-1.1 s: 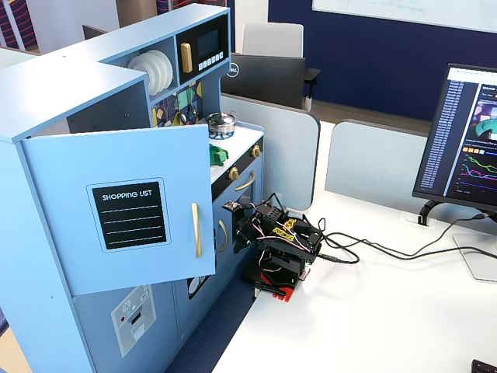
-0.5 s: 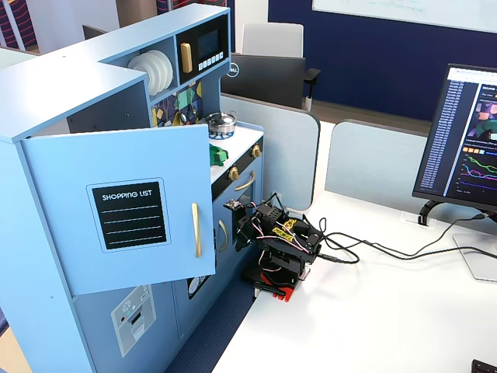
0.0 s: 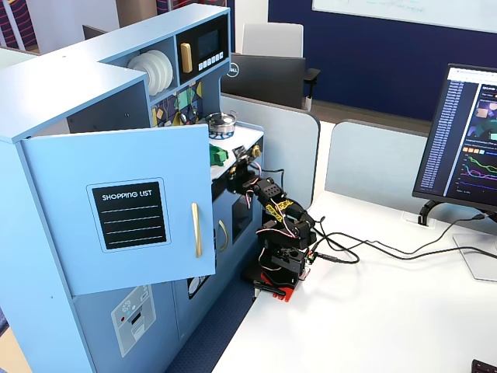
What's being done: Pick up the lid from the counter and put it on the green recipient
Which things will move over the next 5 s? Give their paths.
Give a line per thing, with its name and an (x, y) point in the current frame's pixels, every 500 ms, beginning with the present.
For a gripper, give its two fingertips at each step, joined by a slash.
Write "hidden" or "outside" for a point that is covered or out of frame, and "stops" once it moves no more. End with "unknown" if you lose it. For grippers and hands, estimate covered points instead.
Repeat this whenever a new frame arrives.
green lid: (212, 154) (212, 154) (212, 154) (212, 154) (208, 153) (194, 137) (176, 134) hidden hidden hidden hidden
black robot gripper: (211, 186)/(215, 183) (210, 164)/(231, 152) (208, 159)/(223, 149) (202, 161)/(214, 152) (200, 157)/(206, 152) (192, 140)/(196, 135) (183, 138)/(188, 133) (178, 150)/(182, 145) (176, 158)/(181, 153) (175, 155)/(183, 147) (175, 141)/(188, 131)

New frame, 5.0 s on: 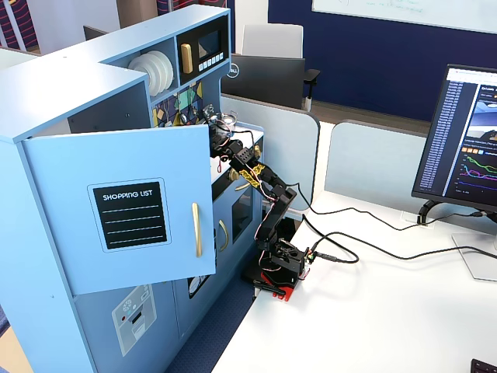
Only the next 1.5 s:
black robot gripper: (175, 141)/(188, 131) (207, 164)/(221, 154) (232, 235)/(236, 232) (236, 248)/(238, 247)

